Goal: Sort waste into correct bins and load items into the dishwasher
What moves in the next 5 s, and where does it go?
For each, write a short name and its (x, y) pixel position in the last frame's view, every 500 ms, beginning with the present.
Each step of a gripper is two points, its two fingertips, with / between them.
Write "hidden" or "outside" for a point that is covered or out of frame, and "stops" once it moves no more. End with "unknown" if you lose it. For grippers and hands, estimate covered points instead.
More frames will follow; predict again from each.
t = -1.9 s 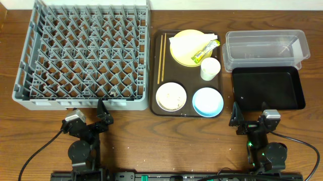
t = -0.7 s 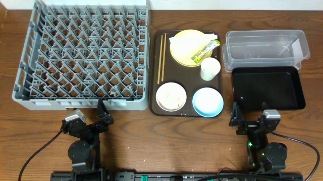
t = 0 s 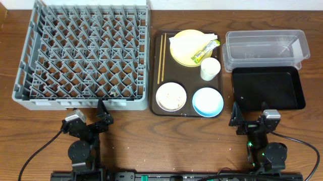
robot's right gripper: (235, 102)/(261, 103) (235, 102)/(261, 103) (235, 102)/(261, 103) (235, 102)/(261, 103) (235, 102)/(261, 103) (236, 101)/(263, 101) (234, 101)/(260, 99) (238, 92)/(268, 88) (231, 64)/(260, 59) (210, 38)/(235, 33) (192, 31)/(214, 26)

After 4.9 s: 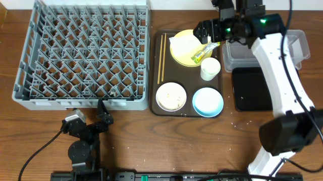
green-yellow snack wrapper: (205, 51) (205, 51) (205, 51) (204, 52) (200, 50) (198, 50) hidden hidden hidden (255, 44) (251, 51)
white paper napkin: (191, 43) (191, 43) (191, 43) (191, 43) (191, 43) (190, 43) (186, 42) stops
robot's right gripper: (194, 32)/(216, 28) (192, 35)/(211, 36) (195, 43)/(212, 47) (194, 49)/(210, 53) (191, 47)/(205, 50) (189, 44)/(204, 48) (195, 49)/(199, 50) (198, 47)/(198, 47) (219, 31)/(219, 31) (255, 38)/(260, 43) (243, 31)/(254, 39)

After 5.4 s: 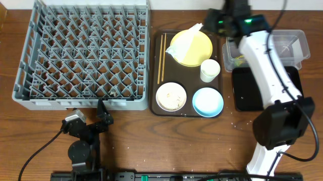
white paper napkin: (184, 42) (184, 43) (184, 43) (184, 45) (185, 48) (202, 31) (243, 39) (251, 51) (253, 53) hidden hidden
robot's right gripper: (202, 20)/(216, 24) (179, 32)/(193, 34) (179, 46)/(191, 47) (182, 47)/(189, 48) (187, 48)/(187, 48) (215, 30)/(215, 30) (262, 42)/(262, 42) (252, 38)/(265, 51) (228, 43)/(246, 51) (210, 68)/(228, 72) (212, 69)/(231, 72)

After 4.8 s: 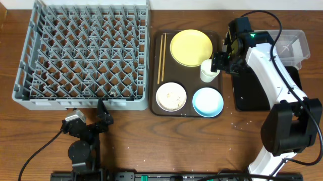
white cup: (210, 70) (210, 70) (210, 70) (210, 70) (210, 70) (210, 70) (210, 70) (210, 70) (210, 70) (209, 70) (206, 65)
robot's left gripper: (77, 108)/(101, 100) (77, 108)/(101, 100) (79, 107)/(102, 100) (88, 107)/(111, 102) (91, 96)/(114, 91) (101, 85)/(128, 84) (109, 84)/(135, 84) (113, 83)/(138, 83) (118, 78)/(141, 78) (118, 78)/(141, 77) (122, 76)/(144, 76)
robot's right gripper: (212, 69)/(230, 73) (212, 70)/(231, 73) (211, 70)/(230, 73) (211, 70)/(230, 73) (211, 67)/(232, 70) (212, 62)/(233, 65) (205, 63)/(225, 65) (211, 60)/(230, 63) (209, 67)/(225, 69) (211, 73)/(221, 74) (214, 72)/(214, 72)

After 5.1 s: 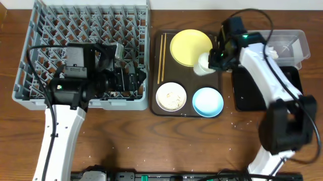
white cup: (205, 64) (182, 53) (159, 61) (142, 70) (139, 69) (140, 68) (134, 69) (126, 75) (127, 82) (129, 86) (133, 89)
robot's left gripper: (124, 74)/(145, 74) (132, 65)/(139, 71) (138, 72)/(139, 75) (138, 72)/(139, 75) (138, 72)/(138, 75) (138, 72)/(138, 75) (128, 75)/(136, 73) (117, 82)/(133, 80) (118, 87)/(134, 85) (119, 90)/(139, 88) (116, 85)/(139, 83)
robot's right gripper: (212, 65)/(212, 65) (185, 51)/(185, 51) (158, 61)/(158, 61) (142, 67)/(142, 67) (140, 68)/(140, 68) (138, 70)/(142, 65) (162, 59)/(178, 57) (183, 64)/(202, 62) (184, 67)/(204, 64) (177, 71)/(197, 67) (170, 78)/(191, 73)

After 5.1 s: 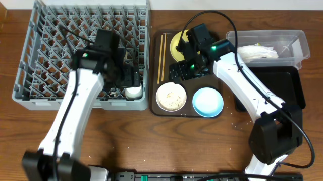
white bowl with food scraps: (171, 97) (171, 97) (171, 97) (171, 97) (171, 97) (171, 97) hidden hidden hidden hidden (200, 77)
robot's left gripper: (116, 83)/(139, 81) (125, 85)/(148, 82) (116, 88)/(140, 84) (92, 91)/(117, 83) stops
robot's right gripper: (170, 78)/(191, 73) (171, 80)/(192, 75) (158, 92)/(178, 84) (152, 102)/(165, 94) (158, 105)/(165, 100) (160, 108)/(164, 104) (158, 115)/(163, 107) (161, 113)/(165, 106) (163, 108)/(163, 108) (167, 97)/(167, 97) (192, 79)/(192, 79)

